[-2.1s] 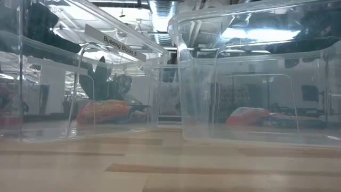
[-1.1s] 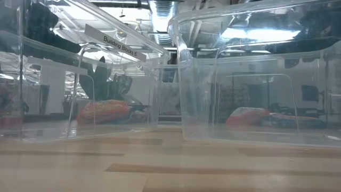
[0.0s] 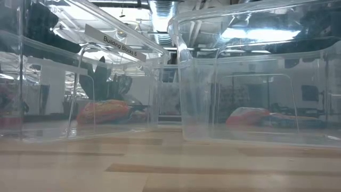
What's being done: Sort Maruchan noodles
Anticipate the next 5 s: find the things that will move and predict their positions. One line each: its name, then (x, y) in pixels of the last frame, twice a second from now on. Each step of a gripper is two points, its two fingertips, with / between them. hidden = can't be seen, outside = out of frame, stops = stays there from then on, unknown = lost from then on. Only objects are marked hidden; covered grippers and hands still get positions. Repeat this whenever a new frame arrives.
orange Maruchan noodle packet: (103, 111) (103, 111) (103, 111) (103, 111) (103, 112) (103, 113) (103, 113) (101, 111) (113, 99) (123, 82) (140, 53)
robot's left gripper: (81, 47)/(81, 47) (81, 48)/(81, 48) (83, 42)/(83, 42) (100, 46)/(101, 43) (112, 71)/(118, 68) (119, 98)/(126, 98) (115, 103)/(122, 105) (115, 103)/(115, 103) (122, 77)/(122, 77) (127, 58)/(127, 58) (141, 33)/(141, 33)

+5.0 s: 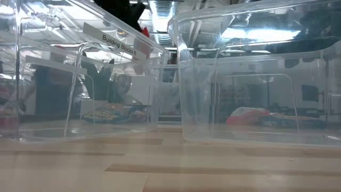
orange Maruchan noodle packet: (141, 51) (156, 37) (175, 63) (182, 109) (182, 116) stops
robot's left gripper: (141, 31)/(141, 31) (156, 20)/(156, 20) (177, 41)/(177, 41) (174, 32)/(176, 27) (131, 8)/outside outside outside outside outside outside outside
robot's right gripper: (266, 49)/(265, 50) (266, 49)/(265, 50) (266, 49)/(265, 50) (266, 49)/(265, 50) (266, 49)/(265, 50) (266, 49)/(265, 50) (266, 39)/(265, 41) (256, 27)/(256, 28) (245, 80)/(253, 83) (240, 104)/(254, 105) (245, 116)/(258, 114)

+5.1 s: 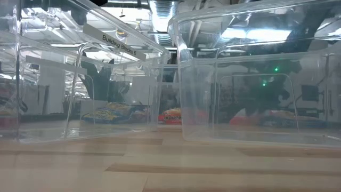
red-orange and white noodle packet: (250, 117) (241, 96) (233, 74) (200, 50) (184, 69) (185, 113) stops
robot's left gripper: outside outside outside (107, 1)/outside (107, 1)/outside (107, 2)/outside stops
robot's right gripper: (246, 117)/(258, 114) (253, 115)/(253, 115) (236, 72)/(236, 72) (197, 45)/(197, 45) (188, 48)/(190, 51) (189, 19)/(194, 30) (194, 17)/(197, 29) outside outside outside outside

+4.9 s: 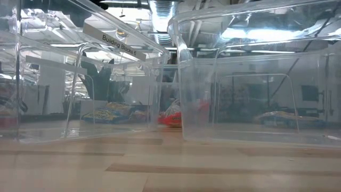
red-orange and white noodle packet: hidden hidden hidden hidden hidden hidden hidden hidden (194, 16) (175, 63) (173, 74)
robot's right gripper: outside outside outside outside outside outside outside outside (189, 19)/(189, 19) (172, 65)/(173, 65) (172, 63)/(173, 63)

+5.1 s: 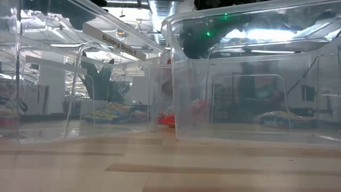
red-orange and white noodle packet: (173, 76) (172, 95) stops
robot's left gripper: (108, 10)/(107, 4) (108, 13)/(107, 7) (107, 16)/(106, 10) (107, 18)/(107, 13) (107, 19)/(107, 13) (107, 19)/(107, 13) (107, 19)/(107, 13) (104, 39)/(108, 35) (92, 83)/(99, 82) (89, 100)/(97, 101) (94, 111)/(101, 111)
robot's right gripper: (174, 65)/(176, 66) (192, 57)/(197, 59) (210, 58)/(214, 62) (211, 34)/(214, 41) (210, 33)/(214, 41) (210, 35)/(214, 42) (210, 35)/(215, 44) stops

